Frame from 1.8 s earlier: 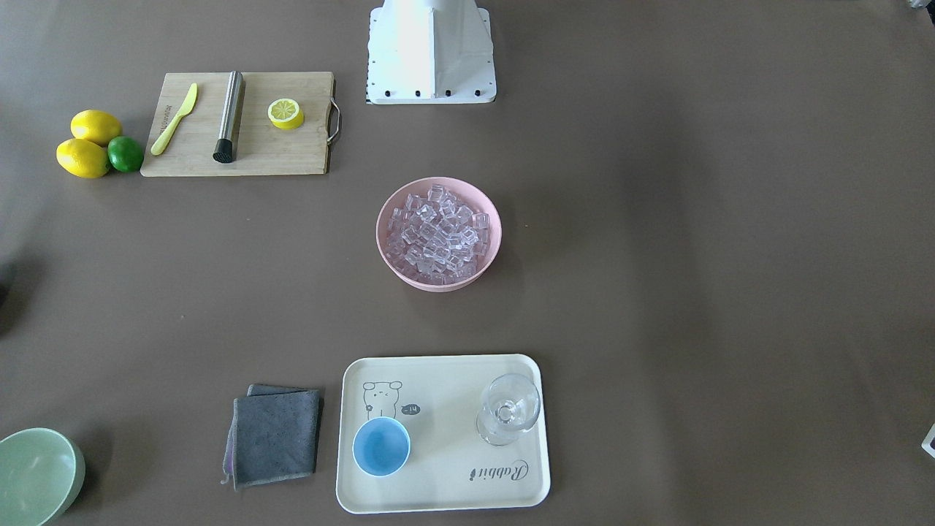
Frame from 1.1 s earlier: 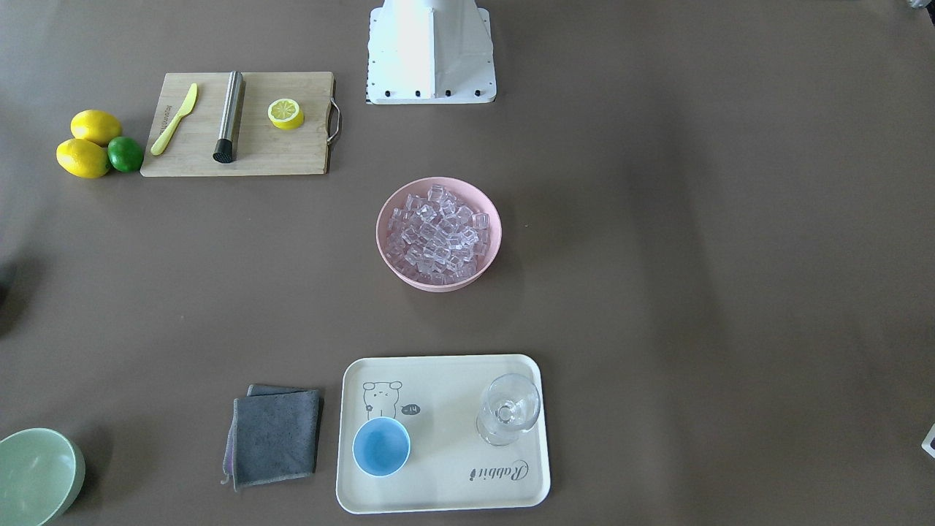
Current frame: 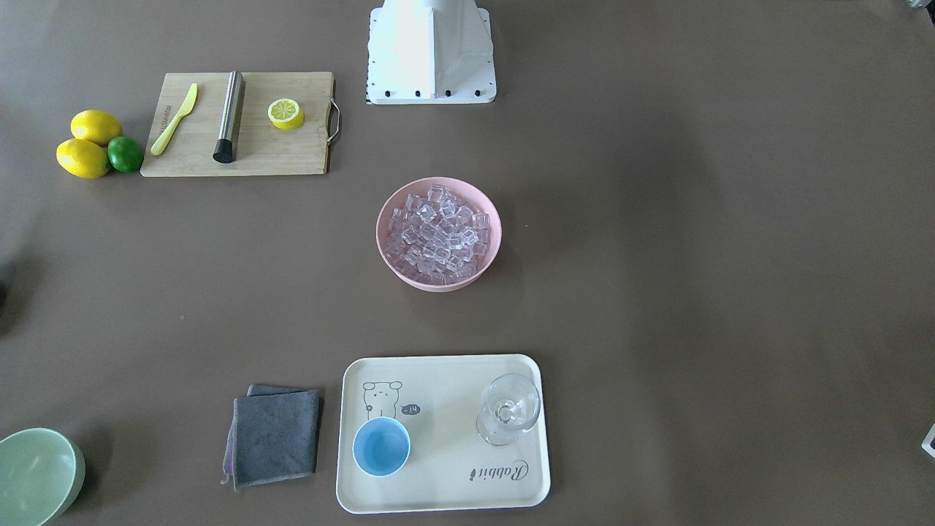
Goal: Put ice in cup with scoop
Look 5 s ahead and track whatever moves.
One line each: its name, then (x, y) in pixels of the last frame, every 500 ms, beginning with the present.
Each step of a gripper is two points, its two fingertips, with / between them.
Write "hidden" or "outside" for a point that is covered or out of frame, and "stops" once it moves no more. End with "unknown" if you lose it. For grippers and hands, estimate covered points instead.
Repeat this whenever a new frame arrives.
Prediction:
metal scoop: hidden hidden hidden hidden hidden hidden hidden hidden (19, 286) (54, 271) (107, 247)
left gripper: outside outside outside outside outside outside outside outside (0, 213)/(10, 210) (18, 204)/(28, 199) (46, 190)/(56, 181)
right gripper: outside outside (722, 204)/(763, 252) (661, 200)/(692, 248) (620, 200)/(644, 249) (601, 207)/(620, 256) (581, 211)/(596, 260) (560, 214)/(571, 262) (539, 217)/(546, 264) (523, 219)/(528, 265) (509, 221)/(513, 266)

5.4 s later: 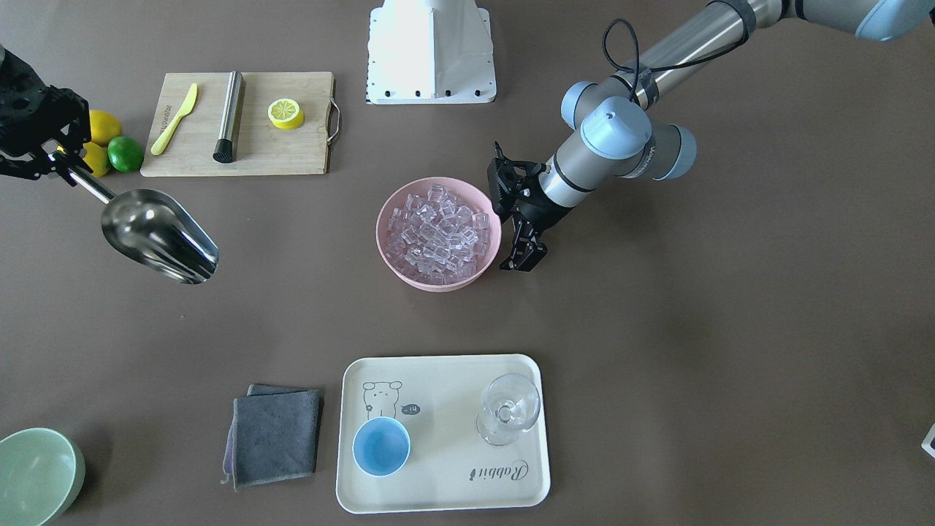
metal scoop: (149, 228) (237, 193) (293, 194) (346, 198) (372, 201) (370, 203) (368, 204) (385, 213) (397, 221) (406, 228) (405, 226)
single clear ice cube: (466, 250) (466, 250) (466, 250) (466, 250) (466, 250) (466, 250) (466, 250) (476, 252) (488, 262) (501, 274) (490, 291)
small heap of clear ice cubes: (418, 232) (418, 232) (418, 232) (418, 232) (418, 232) (418, 232) (418, 232) (429, 234) (439, 238) (447, 242) (448, 240)
left gripper: (67, 178)/(77, 167) (150, 143)/(160, 133) (220, 148)/(230, 138) (288, 155)/(299, 146) (325, 163)/(336, 154) (330, 170)/(341, 161) (335, 177)/(347, 168) (353, 191)/(364, 183) (358, 202)/(368, 193) (357, 211)/(366, 200) (348, 207)/(357, 197)

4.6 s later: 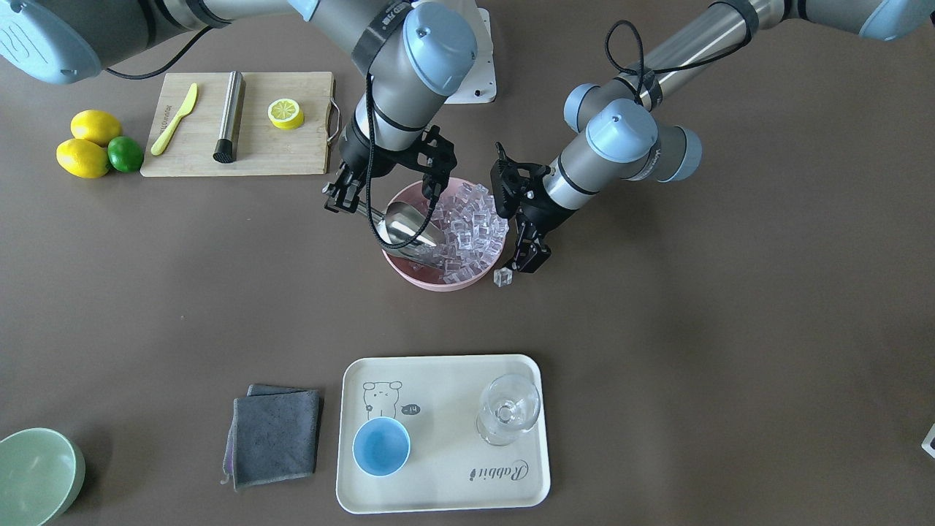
metal scoop: (408, 229) (404, 226) (401, 222) (400, 221) (404, 229) (405, 229) (405, 226) (405, 224) (375, 249) (347, 277) (340, 326)
single clear ice cube: (503, 276) (488, 294) (473, 312) (463, 324) stops
small heap of clear ice cubes: (449, 243) (447, 240) (446, 237) (446, 237) (446, 242) (444, 243) (443, 240) (441, 238) (407, 268) (375, 301) (366, 351)
left gripper: (356, 212)/(365, 202) (347, 206)/(355, 196) (337, 201)/(345, 190) (330, 200)/(337, 188) (330, 209)/(336, 197) (330, 211)/(336, 199) (330, 209)/(336, 197) (330, 207)/(336, 196) (303, 218)/(311, 207) (279, 232)/(289, 222) (278, 274)/(289, 265)
right gripper: (501, 222)/(504, 269) (501, 222)/(504, 269) (501, 222)/(504, 269) (501, 222)/(504, 269) (501, 222)/(504, 268) (501, 222)/(504, 267) (502, 222)/(505, 267) (503, 222)/(505, 267) (503, 222)/(505, 267) (505, 220)/(508, 266) (524, 202)/(534, 249)

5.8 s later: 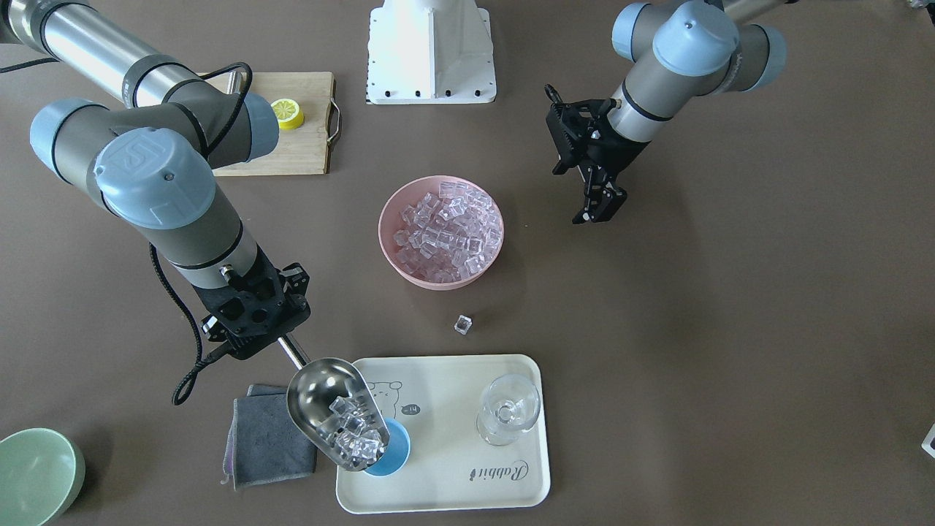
metal scoop: (330, 405) (326, 387) (322, 391) (321, 391) (324, 388) (322, 388) (288, 378) (194, 347) (100, 315) (64, 305) (33, 297)
small heap of clear ice cubes: (354, 431) (349, 413) (344, 417) (346, 419) (354, 418) (371, 435) (384, 451) stops
left gripper: (276, 340)/(288, 332) (273, 335)/(286, 326) (274, 345)/(287, 336) (274, 348)/(287, 339) (273, 346)/(287, 336) (272, 346)/(286, 335) (245, 329)/(259, 321) (167, 280)/(183, 275) (90, 231)/(107, 230) (58, 226)/(72, 227) (29, 225)/(40, 227)
right gripper: (554, 172)/(574, 222) (597, 179)/(624, 226) (732, 191)/(781, 233) outside outside outside outside outside outside outside outside

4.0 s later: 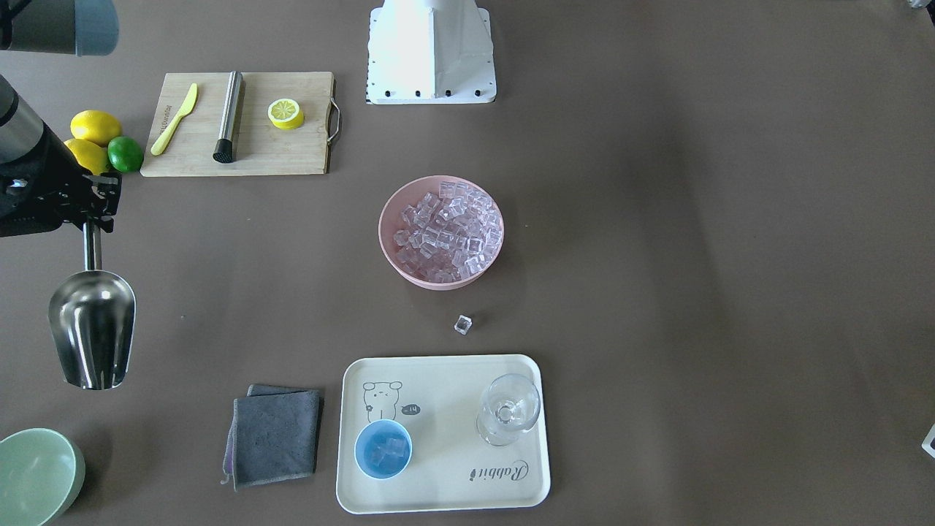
metal scoop: (92, 313) (61, 304) (31, 296) (2, 288) stops
left gripper: (83, 226)/(101, 226) (55, 226)/(69, 227) (27, 225)/(38, 227) (0, 223)/(8, 228) (4, 220)/(16, 225) (7, 217)/(24, 222) outside outside outside outside outside

